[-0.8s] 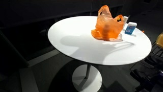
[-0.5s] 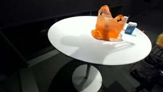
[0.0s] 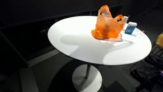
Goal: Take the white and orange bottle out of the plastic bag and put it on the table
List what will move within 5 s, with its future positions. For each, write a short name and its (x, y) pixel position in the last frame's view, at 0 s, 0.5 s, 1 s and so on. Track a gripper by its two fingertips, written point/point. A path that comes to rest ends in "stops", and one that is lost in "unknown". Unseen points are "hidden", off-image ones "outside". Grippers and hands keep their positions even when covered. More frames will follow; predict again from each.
white and orange bottle: (106, 31) (106, 31) (106, 31) (106, 31) (106, 31) (106, 31) (106, 31) (106, 30) (107, 27) (108, 23) (112, 13)
black robot gripper: outside outside outside (123, 8)/(137, 5) (115, 14)/(128, 13) (107, 20)/(117, 20) (103, 24)/(112, 25) (104, 24)/(112, 25) (106, 21)/(112, 22) (108, 16)/(113, 17) (112, 6)/(117, 7)

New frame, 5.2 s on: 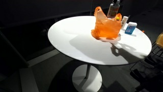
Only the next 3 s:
white and orange bottle: (114, 9) (117, 9) (115, 23) (113, 37) (112, 39) stops
black robot gripper: (114, 2)/(119, 3) (119, 1)/(123, 0) (117, 16)/(121, 14) (115, 31)/(118, 29) (114, 33)/(118, 31) (122, 26)/(129, 22) (129, 18)/(139, 14)

